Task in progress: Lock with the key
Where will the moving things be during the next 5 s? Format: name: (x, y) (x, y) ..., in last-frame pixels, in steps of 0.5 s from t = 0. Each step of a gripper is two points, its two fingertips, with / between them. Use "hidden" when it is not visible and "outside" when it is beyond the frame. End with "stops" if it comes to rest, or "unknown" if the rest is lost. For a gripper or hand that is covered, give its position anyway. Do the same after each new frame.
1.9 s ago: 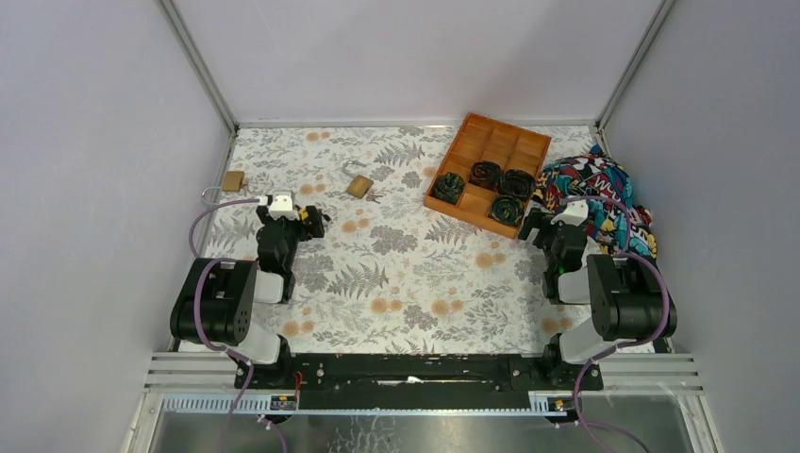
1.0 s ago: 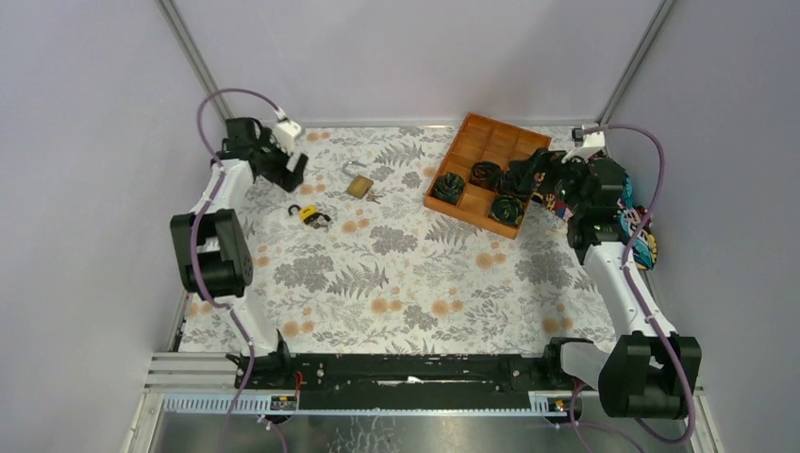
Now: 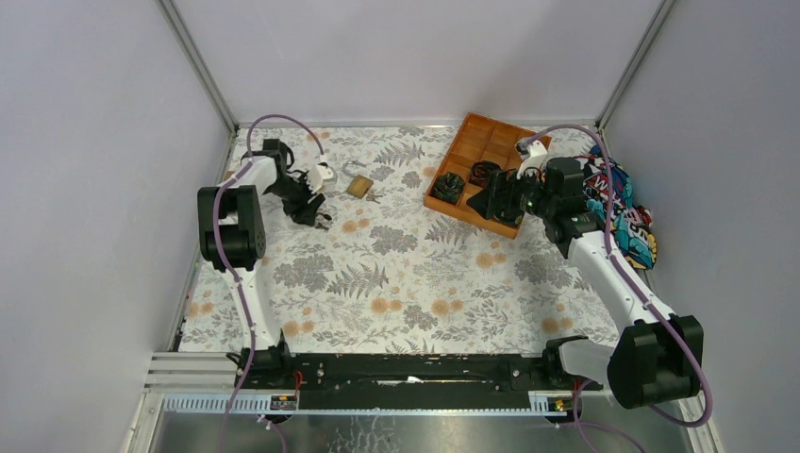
yellow padlock: hidden hidden hidden hidden (365, 186) (367, 193) (384, 234) (390, 248) (391, 251) (391, 254) (390, 265)
bunch of silver keys: (322, 222) (322, 216) hidden hidden (376, 224) hidden (411, 260) hidden hidden (412, 257) (410, 267)
robot's left gripper: (305, 210)/(312, 223) (307, 209)/(314, 218) (340, 164)/(350, 179) (366, 184)/(376, 205) (367, 184)/(377, 204) (367, 192)/(377, 211) (363, 211)/(368, 249) (371, 237)/(372, 258) (376, 257)/(376, 257) (374, 266)/(374, 266) (372, 268)/(372, 268)
robot's right gripper: (467, 201)/(493, 195) (456, 202)/(482, 196) (386, 180)/(404, 181) (355, 190)/(371, 184) (357, 195)/(372, 189) (361, 203)/(368, 198) (391, 240)/(397, 232) (396, 256)/(400, 247) (394, 255)/(398, 246) (407, 246)/(421, 217) (385, 251)/(388, 241)

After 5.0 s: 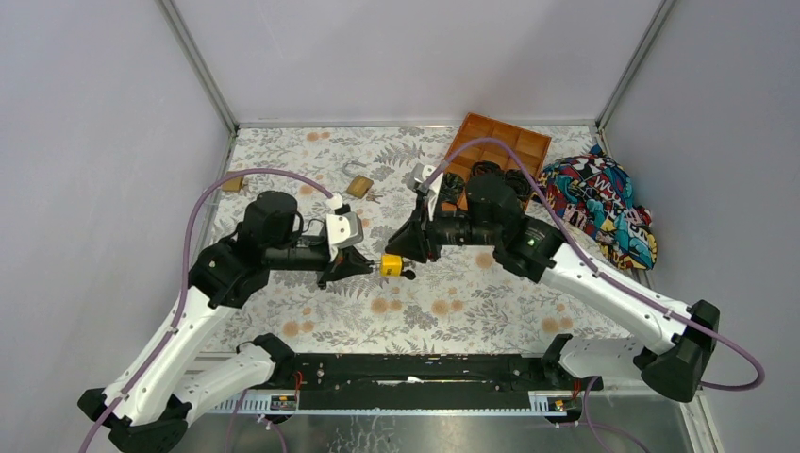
yellow padlock: (390, 265) (390, 260) (390, 257) (390, 257) (390, 256) (397, 246) (400, 245) (400, 233) (401, 212) (406, 207) (412, 224)
robot's left gripper: (372, 267)/(372, 267) (374, 263)/(374, 263) (375, 265)/(375, 265) (376, 265)/(376, 266) (378, 267)/(378, 267) (377, 250)/(381, 269) (383, 249)/(384, 253) (386, 242)/(386, 242) (390, 219)/(390, 219) (390, 207)/(390, 207) (399, 228)/(399, 228)
robot's right gripper: (385, 250)/(387, 242) (404, 279)/(408, 236) (383, 271)/(385, 248) (387, 271)/(388, 250) (387, 268)/(387, 255) (397, 253)/(398, 240) (398, 255)/(399, 242) (394, 245)/(395, 233) (393, 223)/(395, 212) (392, 211)/(393, 198) (399, 241)/(395, 226)

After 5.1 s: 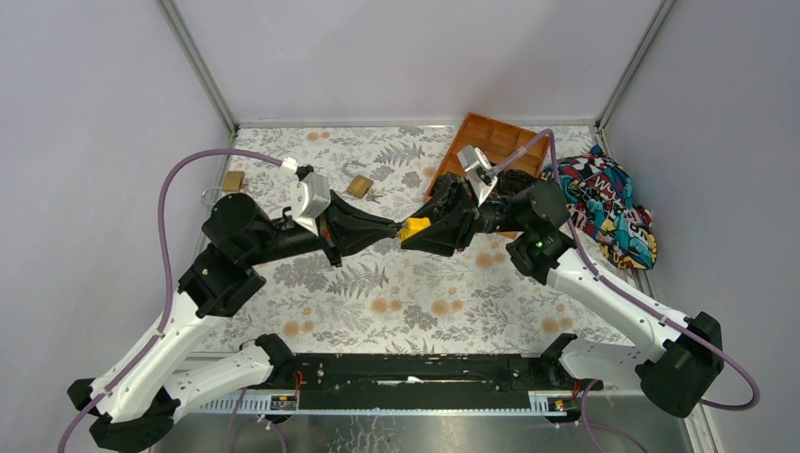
yellow padlock: (412, 228) (416, 229) (420, 235) (421, 243) (420, 257) (423, 260) (424, 255) (424, 250) stops
robot's left gripper: (401, 230)/(401, 230) (403, 229)/(403, 229) (407, 236)/(408, 241) (410, 249)/(410, 249) (409, 258)/(409, 259) (410, 264)/(410, 265) (410, 256)/(410, 257) (410, 255)/(410, 256) (404, 252)/(406, 266) (405, 253)/(407, 266) (407, 259)/(407, 259)
robot's right gripper: (399, 244)/(395, 229) (404, 241)/(404, 229) (409, 249)/(409, 237) (410, 256)/(410, 244) (411, 255)/(417, 220) (421, 263)/(423, 235) (420, 267)/(420, 239) (416, 257)/(415, 246) stops

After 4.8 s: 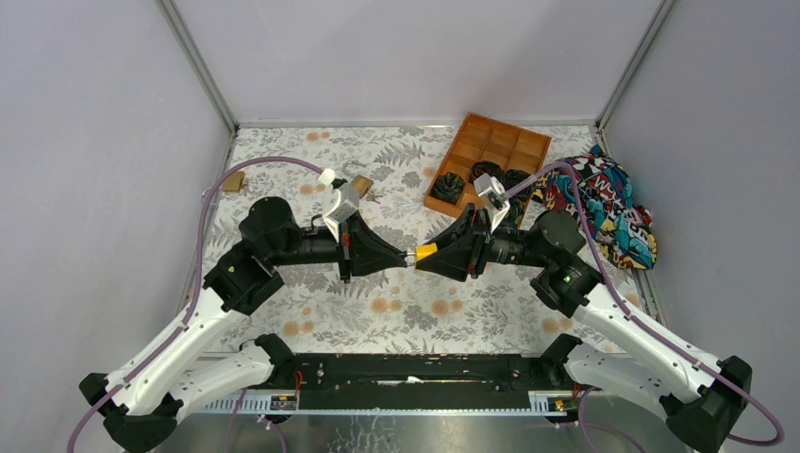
yellow padlock: (421, 253) (421, 239) (422, 232) (422, 225) (429, 216) (436, 214) (440, 221) (433, 240) (421, 257) (415, 259) (416, 261)
robot's left gripper: (406, 260)/(406, 260) (409, 249)/(409, 249) (413, 236)/(413, 236) (418, 234)/(418, 234) (422, 228)/(422, 229) (445, 223)/(445, 223) (440, 227)/(441, 228) (428, 240)/(428, 240) (408, 259)/(408, 259) stops
robot's right gripper: (417, 261)/(416, 250) (414, 250)/(414, 239) (414, 236)/(415, 225) (412, 237)/(412, 223) (413, 229)/(413, 215) (432, 222)/(431, 205) (424, 231)/(423, 215) (420, 255)/(421, 240) (438, 274)/(444, 235) (431, 274)/(434, 249) (427, 266)/(427, 256)

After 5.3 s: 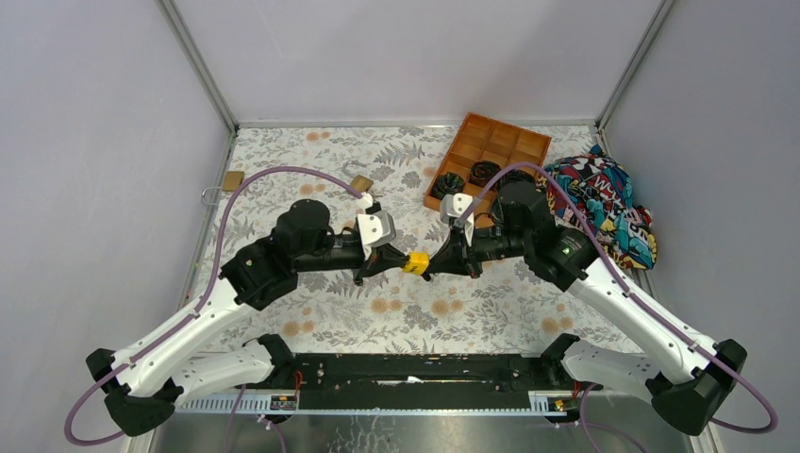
yellow padlock: (415, 263) (415, 263) (396, 273) (396, 288) (404, 294) stops
brass padlock: (358, 183) (358, 183) (358, 183) (358, 183) (358, 183) (358, 183) (358, 183) (358, 183) (365, 186) (358, 225) (361, 232)
bunch of silver keys: (432, 267) (432, 268) hidden hidden (444, 304) stops
robot's left gripper: (407, 261)/(407, 261) (405, 259)/(405, 260) (387, 252)/(388, 252) (393, 290)/(400, 290) (351, 249)/(376, 245) (314, 197)/(347, 200) (336, 183)/(362, 192) (338, 186)/(360, 194) (350, 188)/(361, 196) (335, 237)/(347, 248) (349, 226)/(362, 240)
robot's right gripper: (426, 266)/(426, 266) (429, 264)/(429, 264) (449, 265)/(449, 265) (442, 274)/(442, 274) (441, 298)/(443, 298) (435, 280)/(466, 275) (439, 279)/(471, 274) (441, 279)/(473, 273) (439, 276)/(471, 269) (395, 227)/(420, 230) (364, 237)/(387, 236)

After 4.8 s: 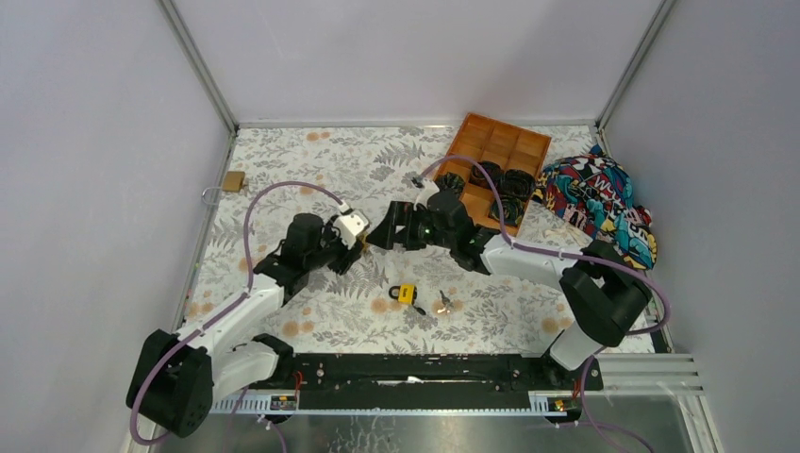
brass padlock: (361, 239) (360, 219) (361, 219) (369, 222) (372, 224) (389, 250) (407, 276) (409, 280) (410, 278) (410, 271) (414, 267)
robot's left gripper: (348, 240)/(361, 253) (347, 226)/(361, 240) (350, 228)/(364, 241) (360, 225)/(374, 239) (361, 223)/(375, 238) (372, 225)/(376, 268) (390, 261)/(388, 269) (391, 267)/(390, 276) (389, 274)/(389, 274) (392, 272)/(392, 272) (397, 269)/(397, 270)
robot's right gripper: (368, 237)/(391, 238) (360, 239)/(379, 238) (361, 234)/(379, 231) (366, 222)/(388, 218) (364, 221)/(366, 221) (400, 260)/(402, 257) (404, 282)/(405, 278) (405, 283)/(406, 280) (407, 283)/(413, 254) (410, 286)/(414, 263) (405, 277)/(406, 264)

